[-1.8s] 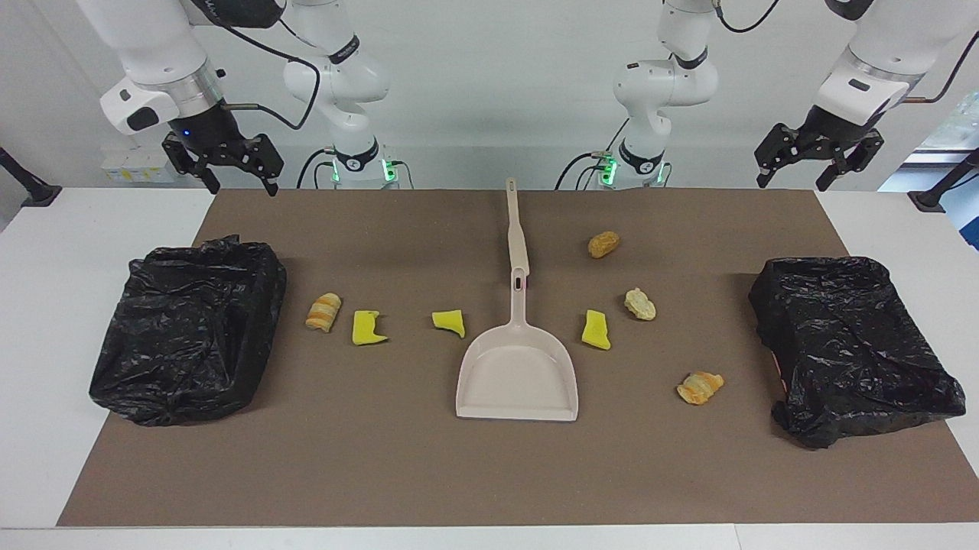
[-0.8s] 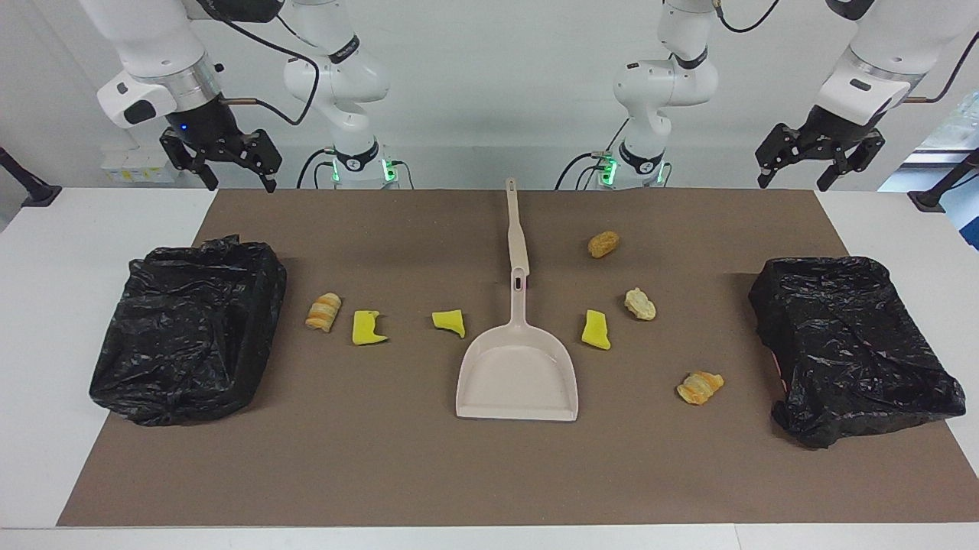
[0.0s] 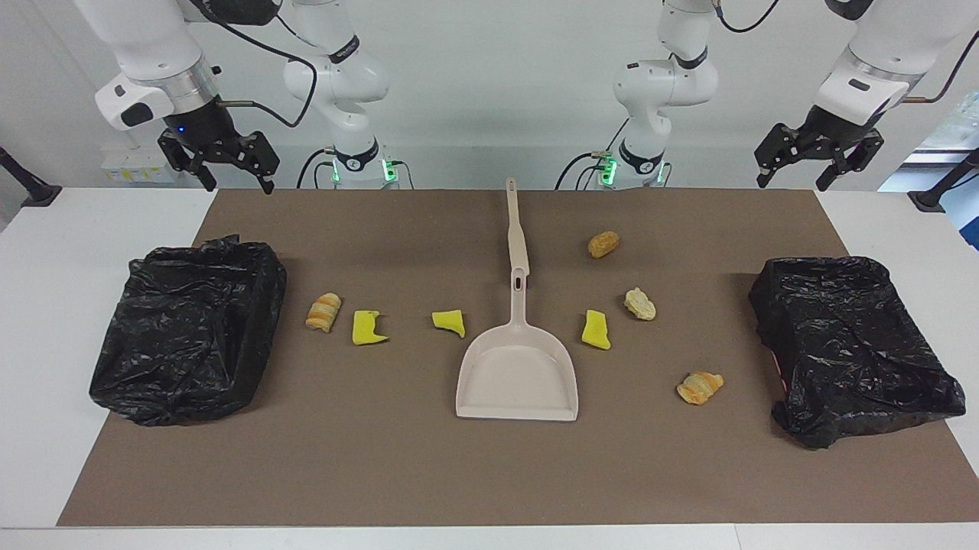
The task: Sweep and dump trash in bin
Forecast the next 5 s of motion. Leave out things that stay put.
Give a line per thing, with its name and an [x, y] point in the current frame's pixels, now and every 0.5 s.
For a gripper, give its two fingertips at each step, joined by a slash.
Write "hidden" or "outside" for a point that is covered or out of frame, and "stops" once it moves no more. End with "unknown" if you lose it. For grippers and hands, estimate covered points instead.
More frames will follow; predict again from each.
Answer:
beige hand brush: [516, 229] [516, 229] [516, 229] [516, 229] [516, 229] [516, 229] [516, 229] [516, 229] hidden [537, 223] [550, 221]
robot's left gripper: [765, 184]/[820, 186] [756, 184]/[812, 187] [705, 177]/[760, 185] [615, 168]/[664, 177] [542, 186]/[586, 190] [501, 201]/[539, 203] [498, 209]/[533, 211] [498, 206]/[527, 208] [505, 207]/[519, 207] [521, 202]/[531, 202] [572, 183]/[583, 184]
robot's right gripper: [214, 188]/[268, 191] [214, 188]/[267, 190] [214, 188]/[268, 190] [216, 189]/[269, 191] [242, 209]/[296, 209] [280, 244]/[334, 242] [349, 281]/[401, 280] [429, 295]/[477, 298] [480, 306]/[525, 310] [488, 309]/[529, 314] [501, 307]/[526, 309]

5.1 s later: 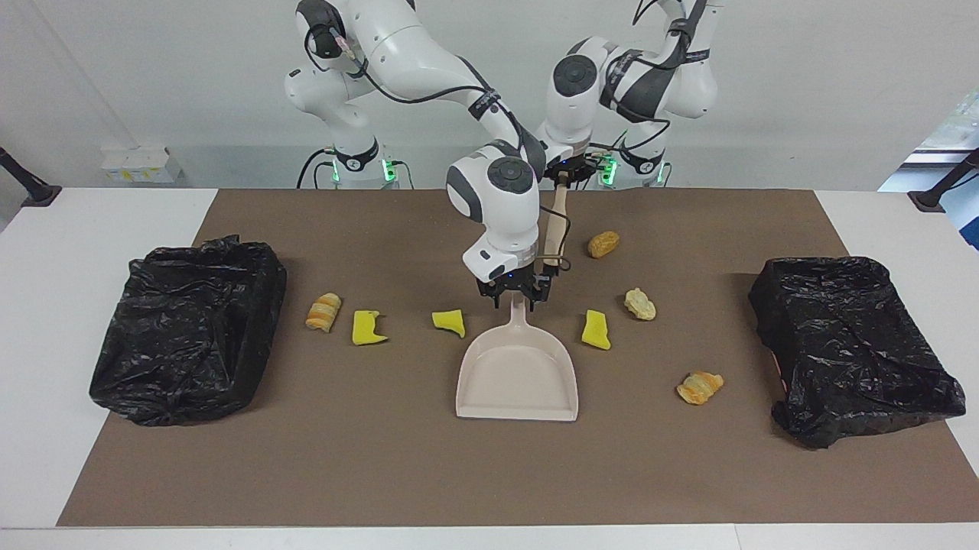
beige dustpan: [517, 367] [503, 357] [482, 350] [463, 330] [455, 318] [455, 315] [457, 312] [477, 301] stops
beige hand brush: [555, 220] [657, 263] [700, 302] [731, 343] [740, 360] [723, 348] [708, 338] [664, 301] [673, 279] [680, 261] [655, 273]
orange-striped croissant piece: [699, 388] [699, 388] [699, 388] [699, 388] [695, 385] [683, 378] [667, 369] [617, 335] stops
robot's left gripper: [593, 185]/[604, 186] [663, 225]/[675, 225] [706, 285]/[719, 286] [738, 316]/[752, 318] [748, 319]/[762, 322] [747, 310]/[759, 315] [702, 280]/[713, 285] [677, 248]/[688, 253] [676, 232]/[688, 232] [657, 224]/[667, 220] [615, 246]/[626, 245]
robot's right gripper: [505, 307]/[521, 308] [490, 295]/[505, 295] [430, 280]/[445, 275] [396, 282]/[407, 272] [389, 286]/[398, 274] [390, 292]/[396, 279] [409, 297]/[411, 284] [423, 289]/[425, 278] stops

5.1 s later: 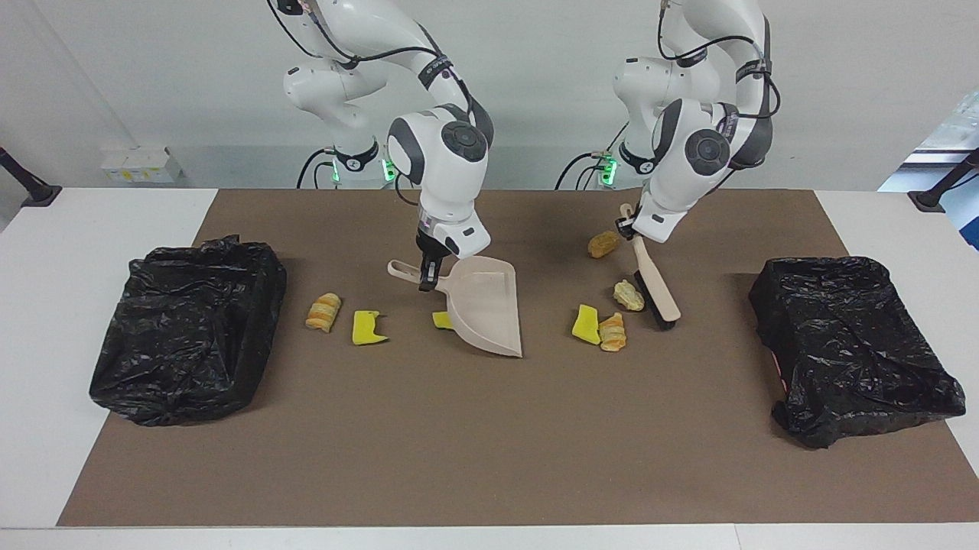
beige hand brush: [652, 275] [610, 291] [542, 269] [558, 239] [605, 230] [632, 206] [630, 206] [614, 228] [602, 257] [582, 281] [563, 289]
orange-striped croissant piece: [612, 332] [597, 342] [553, 330] [565, 348] stops
small pale pastry piece: [629, 295] [587, 300] [513, 286] [498, 283] [499, 283] [504, 289] [506, 289] [509, 283] stops
brown oval bread roll: [604, 243] [604, 243] [604, 243] [604, 243] [604, 243] [604, 243] [604, 243] [599, 251] [585, 272] [557, 284] [535, 286]
yellow sponge piece: [586, 324] [573, 330] [536, 327] [530, 316] [531, 313] [534, 318] [537, 318] [539, 315] [540, 315] [539, 312] [531, 310]
robot's left gripper: [610, 250]/[620, 248] [569, 245]/[580, 246] [526, 225]/[536, 229] [547, 193]/[558, 196] [589, 185]/[600, 183] [605, 169]/[614, 163] [586, 187]/[593, 181] [570, 211]/[576, 204] [565, 241]/[570, 234] [545, 268]/[551, 262] [521, 257]/[530, 253]

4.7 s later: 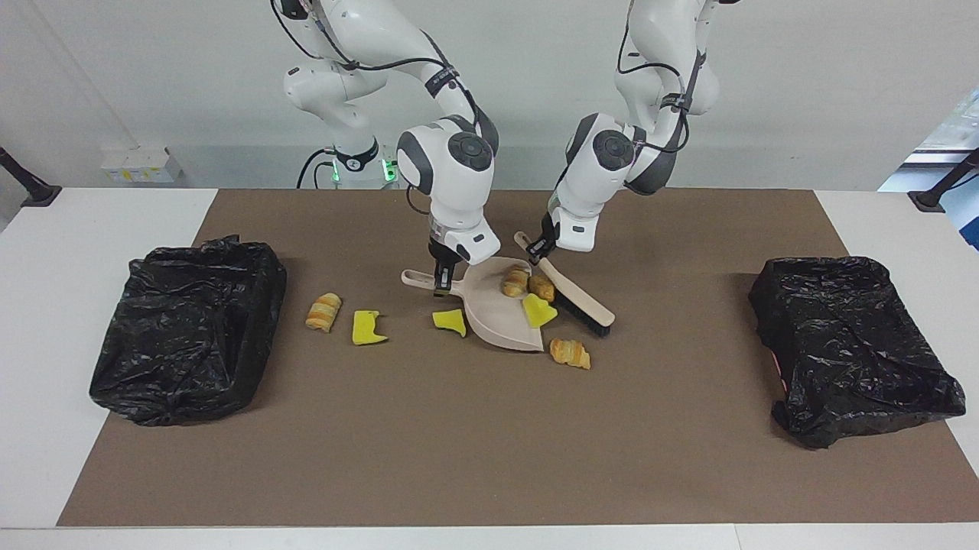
beige hand brush: [571, 292] [556, 287] [543, 285] [589, 309] [620, 324] [571, 294] [543, 271] [533, 253] [550, 241] [571, 234] [546, 211]
orange-striped croissant piece: [569, 353] [569, 353] [569, 353] [569, 353] [568, 352] [537, 334] [512, 319] [499, 310] [500, 307] [502, 307] [515, 309]
small pale pastry piece: [514, 281] [513, 279] [496, 273] [493, 272] [491, 269] [490, 266] [488, 266] [487, 265] [486, 264] [488, 264] [500, 267]
brown oval bread roll: [541, 287] [528, 286] [510, 284] [508, 284] [506, 281] [505, 278] [502, 275] [498, 273] [497, 274] [499, 275] [513, 279]
yellow sponge piece: [538, 310] [524, 310] [508, 310] [506, 309] [505, 305] [505, 303] [496, 294] [489, 290] [487, 289] [488, 290] [500, 294]
robot's left gripper: [533, 264]/[540, 259] [512, 253]/[521, 250] [508, 244]/[518, 243] [573, 265]/[584, 266] [623, 282]/[634, 286] [587, 260]/[597, 265] [553, 228]/[562, 233] [550, 210]/[560, 215] [558, 204]/[569, 205] [554, 187]/[565, 186] [530, 171]/[540, 171]
robot's right gripper: [439, 296]/[440, 284] [436, 292]/[437, 280] [429, 283]/[431, 272] [429, 281]/[431, 269] [429, 277]/[431, 265] [429, 274]/[430, 262] [431, 279]/[432, 267] [432, 279]/[434, 267] [434, 279]/[435, 268] [441, 282]/[442, 271] [449, 284]/[451, 272]

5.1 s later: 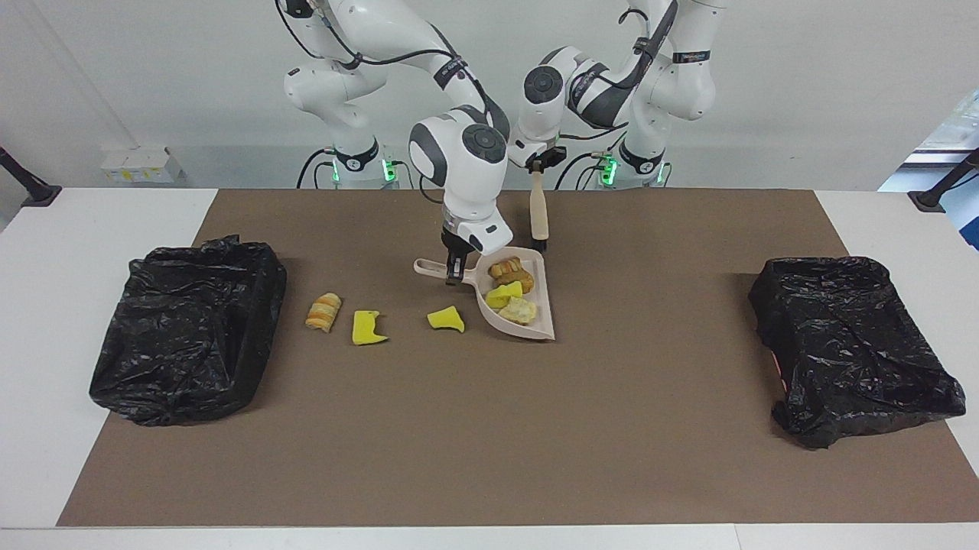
beige dustpan: [506, 290] [497, 289] [472, 285] [423, 280] [292, 281] [143, 275] [109, 272] [97, 272] [85, 263] [104, 264] [165, 279]
orange-striped croissant piece: [519, 310] [508, 312] [482, 310] [431, 304] [295, 307] [144, 300] [139, 310] [153, 326] [148, 330] stops
small pale pastry piece: [503, 267] [494, 267] [470, 262] [424, 254] [310, 253] [172, 249] [169, 254] [204, 264] [205, 264] [205, 264] hidden
brown oval bread roll: [517, 280] [508, 280] [484, 275] [438, 268] [316, 269] [171, 266] [160, 273] [174, 288] [171, 292] [170, 295] hidden
yellow sponge piece: [503, 295] [493, 296] [466, 293] [416, 287] [285, 287] [137, 277] [129, 278] [147, 274] [166, 270] [176, 267] hidden
robot's left gripper: [528, 172]/[537, 172] [517, 169]/[526, 169] [513, 168]/[523, 168] [514, 168]/[523, 168] [515, 172]/[525, 171] [513, 179]/[534, 178] [521, 204]/[558, 207] [592, 225]/[635, 230] [664, 198]/[714, 202] [698, 184]/[753, 190] [720, 187]/[775, 195]
robot's right gripper: [452, 285]/[453, 273] [433, 293]/[434, 280] [378, 286]/[380, 273] [289, 283]/[293, 269] [166, 270]/[173, 256] [46, 249]/[58, 235] [15, 238]/[27, 224] [8, 230]/[19, 217] outside [14, 226]/[25, 213] [102, 242]/[117, 231]

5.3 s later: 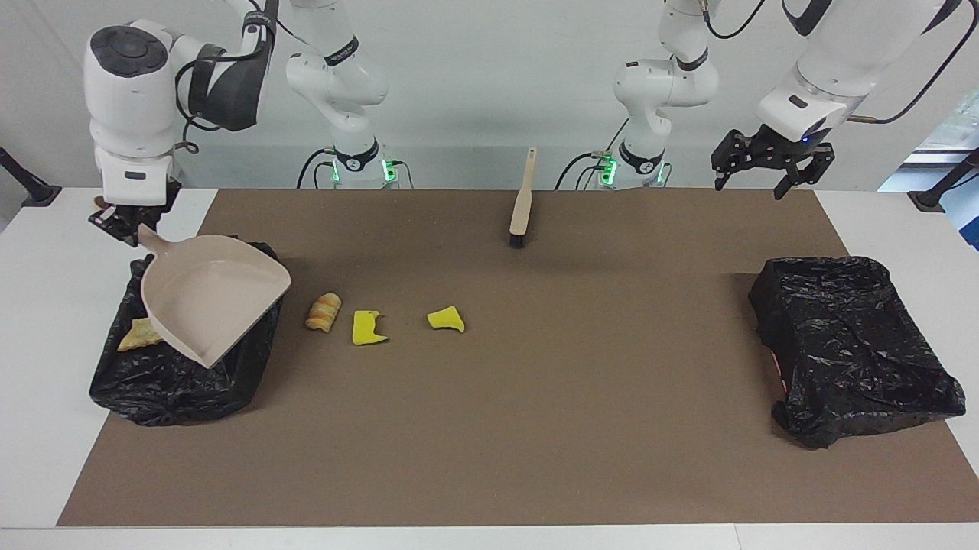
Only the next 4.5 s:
beige dustpan: [208, 292] [324, 313] [422, 324] [489, 333] [510, 348] [510, 360] stops
robot's left gripper: [720, 188]/[775, 195] [717, 186]/[772, 195] [719, 185]/[773, 194] [720, 185]/[774, 193] [729, 186]/[784, 194] [735, 189]/[791, 196] [739, 189]/[795, 196] stops
robot's right gripper: [168, 246]/[184, 238] [300, 254]/[316, 248] [404, 261]/[420, 259] [487, 268]/[501, 269] [508, 289]/[523, 290] [504, 301]/[518, 301] [490, 305]/[524, 305] [484, 268]/[526, 268] [500, 221]/[539, 223] [508, 185]/[544, 187]

